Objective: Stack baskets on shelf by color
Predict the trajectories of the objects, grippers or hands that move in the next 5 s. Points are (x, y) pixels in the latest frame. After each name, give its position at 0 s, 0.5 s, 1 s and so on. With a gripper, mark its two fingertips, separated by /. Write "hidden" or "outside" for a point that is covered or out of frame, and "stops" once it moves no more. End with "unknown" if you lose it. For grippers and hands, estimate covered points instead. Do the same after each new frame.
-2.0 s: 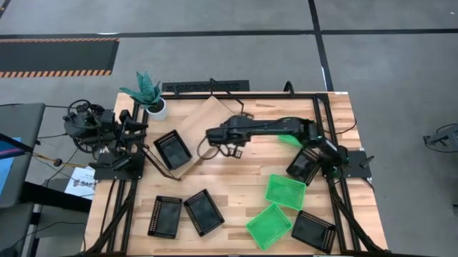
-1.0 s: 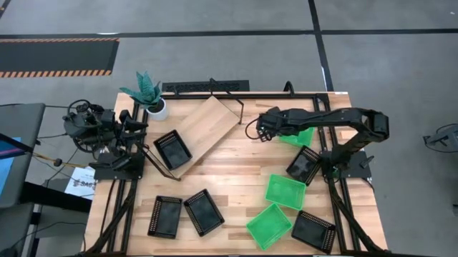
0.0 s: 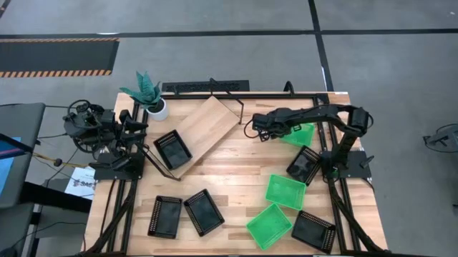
green plastic basket: (298, 131) (295, 115) (237, 93) (207, 117) (199, 128) (199, 132) (198, 132) stops
green plastic basket: (286, 191) (286, 191) (286, 191) (286, 191) (286, 191) (286, 191) (286, 191) (286, 191) (286, 191) (287, 192) (282, 182)
black plastic basket: (305, 166) (304, 165) (304, 165) (304, 165) (304, 165) (304, 165) (304, 165) (304, 165) (304, 165) (304, 164) (305, 153)
robot's right gripper: (277, 133)/(283, 131) (277, 121)/(278, 121) (234, 114)/(235, 112) (211, 135)/(211, 134) (210, 142)/(209, 141) (213, 144)/(212, 142) (210, 141)/(206, 134) (211, 142)/(210, 135) (263, 169)/(270, 164) (265, 188)/(274, 185) (266, 187)/(266, 186)

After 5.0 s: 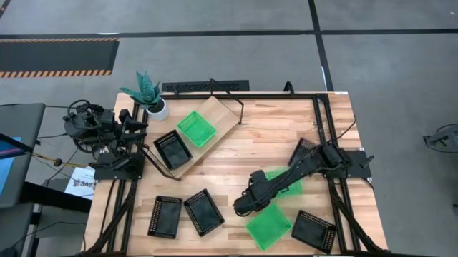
green plastic basket: (283, 183) (242, 154) (198, 124) (195, 117) (193, 119) (191, 120) (193, 122) (193, 124) (195, 126) stops
black plastic basket: (304, 156) (306, 145) stops
robot's right gripper: (266, 187)/(267, 187) (235, 171)/(235, 171) (208, 138)/(208, 138) (208, 133)/(207, 133) (205, 134)/(205, 133) (207, 135)/(206, 135) (207, 134)/(206, 133) (208, 135)/(205, 132) (208, 136)/(204, 131) (212, 137)/(208, 127) (253, 191)/(255, 180)

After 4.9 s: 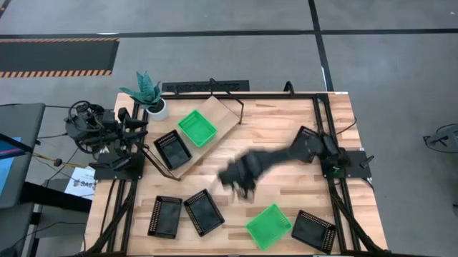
green plastic basket: (269, 226) (269, 226) (267, 221) (266, 215) (264, 210) (234, 161) (209, 114) (197, 121) stops
robot's right gripper: (249, 182)/(252, 172) (265, 221)/(271, 211) (250, 238)/(258, 230) (252, 245)/(259, 237) (255, 228)/(256, 227) (239, 176)/(239, 176) (218, 129)/(218, 129) (211, 134)/(211, 133) stops

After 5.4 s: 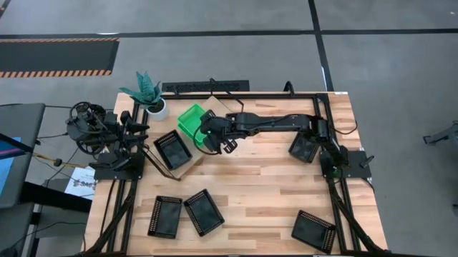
black plastic basket: (204, 212) (204, 212) (204, 212) (204, 212) (204, 212) (204, 212) (204, 212) (204, 212) (204, 212) (205, 212) (198, 195)
robot's right gripper: (211, 134)/(209, 131) (211, 135)/(208, 132) (206, 134)/(203, 129) (205, 136)/(202, 131) (203, 133)/(203, 127) (207, 137)/(206, 132) (201, 193)/(199, 187) (204, 228)/(200, 219) (212, 235)/(207, 225) (215, 230)/(213, 227) (207, 210)/(207, 210)

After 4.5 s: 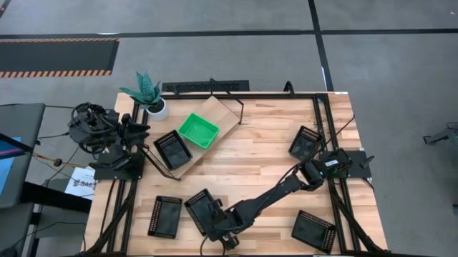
black plastic basket: (205, 212) (198, 195) (178, 138) (172, 141) (172, 143) (172, 146) (173, 146) stops
robot's right gripper: (215, 230)/(213, 227) (207, 210)/(207, 210) (186, 158)/(186, 158) (180, 159)/(180, 158) (179, 159)/(178, 159) (180, 162)/(180, 161) (182, 161)/(181, 159) (184, 160)/(181, 155) (183, 162)/(180, 154) (220, 150)/(221, 142) (265, 152)/(268, 145)

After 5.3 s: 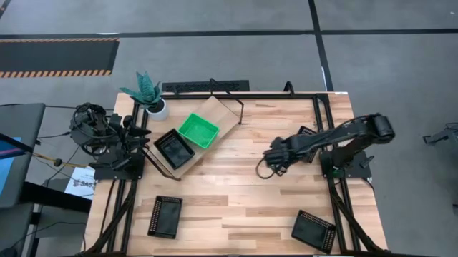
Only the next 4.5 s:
black plastic basket: (306, 144) (304, 147) (277, 134) (237, 116) (228, 112) (227, 112) (227, 114) (225, 114) (223, 114) (220, 114)
robot's right gripper: (283, 159)/(289, 152) (293, 163)/(298, 158) (273, 154)/(273, 154) (233, 129)/(233, 129) (231, 129)/(231, 129) (233, 128)/(233, 128) (233, 130)/(233, 129) (230, 134)/(230, 134) (230, 131)/(230, 130) (229, 129)/(229, 129)

